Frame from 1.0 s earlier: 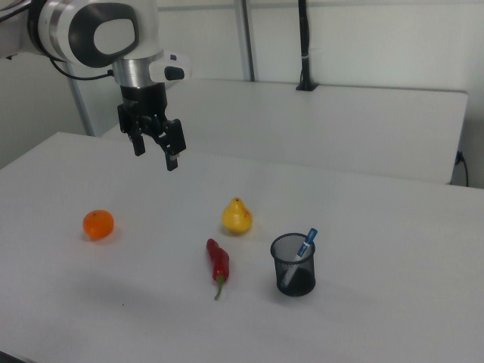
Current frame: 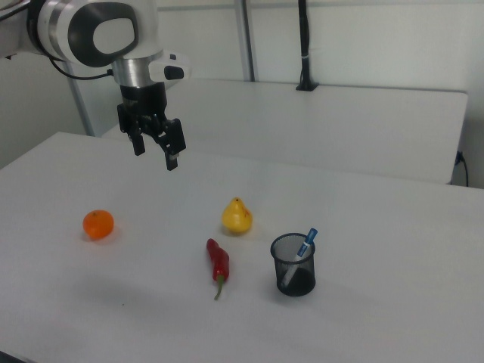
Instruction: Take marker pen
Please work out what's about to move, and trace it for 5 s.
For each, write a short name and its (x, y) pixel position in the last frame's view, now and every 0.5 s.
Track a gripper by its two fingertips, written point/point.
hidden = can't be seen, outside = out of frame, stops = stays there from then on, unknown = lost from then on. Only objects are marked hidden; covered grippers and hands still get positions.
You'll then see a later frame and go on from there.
blue and white marker pen: (299, 257) (299, 257) (299, 257) (299, 257) (299, 257) (299, 257) (301, 258) (302, 259) (303, 254) (303, 227) (257, 216)
black robot gripper: (141, 154)/(172, 169) (155, 155)/(186, 171) (170, 156)/(201, 173) (208, 174)/(237, 190) (254, 196)/(279, 213) (300, 219)/(322, 236) (306, 224)/(323, 237) (312, 229)/(323, 239) (316, 227)/(324, 234) (316, 200)/(324, 208) (272, 190)/(279, 197)

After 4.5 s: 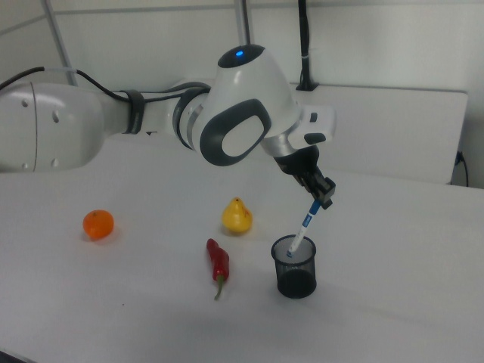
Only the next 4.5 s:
blue and white marker pen: (304, 228) (259, 217) (213, 206) (172, 205) (146, 239) (125, 268) (123, 280) (123, 283) stops
black robot gripper: (318, 200)/(325, 208) (273, 190)/(281, 197) (229, 180)/(236, 187) (189, 179)/(196, 186) (162, 212)/(169, 218) (141, 240)/(148, 246) (137, 247)/(147, 252) (139, 221)/(162, 227) (140, 195)/(172, 201) (136, 169)/(169, 178)

